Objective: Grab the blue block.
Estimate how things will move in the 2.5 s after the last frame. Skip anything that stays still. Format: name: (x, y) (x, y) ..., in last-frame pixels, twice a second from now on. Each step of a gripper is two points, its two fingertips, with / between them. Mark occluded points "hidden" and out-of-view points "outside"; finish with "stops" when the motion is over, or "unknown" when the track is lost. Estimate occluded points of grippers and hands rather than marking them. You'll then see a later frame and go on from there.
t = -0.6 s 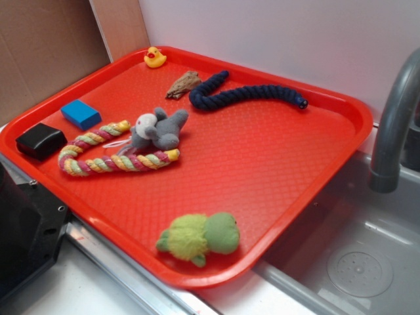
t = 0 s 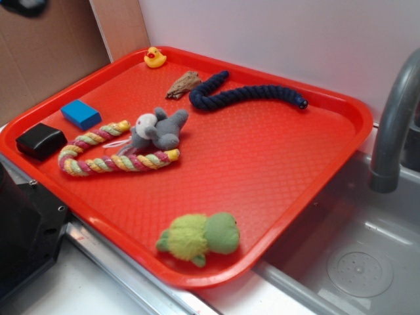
blue block: (81, 114) (81, 114) (81, 114) (83, 114) (79, 81) (75, 49)
robot's right gripper: outside (24, 52)/(74, 43) (34, 101)/(79, 82) (64, 118)/(107, 102) (66, 111)/(101, 102) (95, 29)/(128, 27)

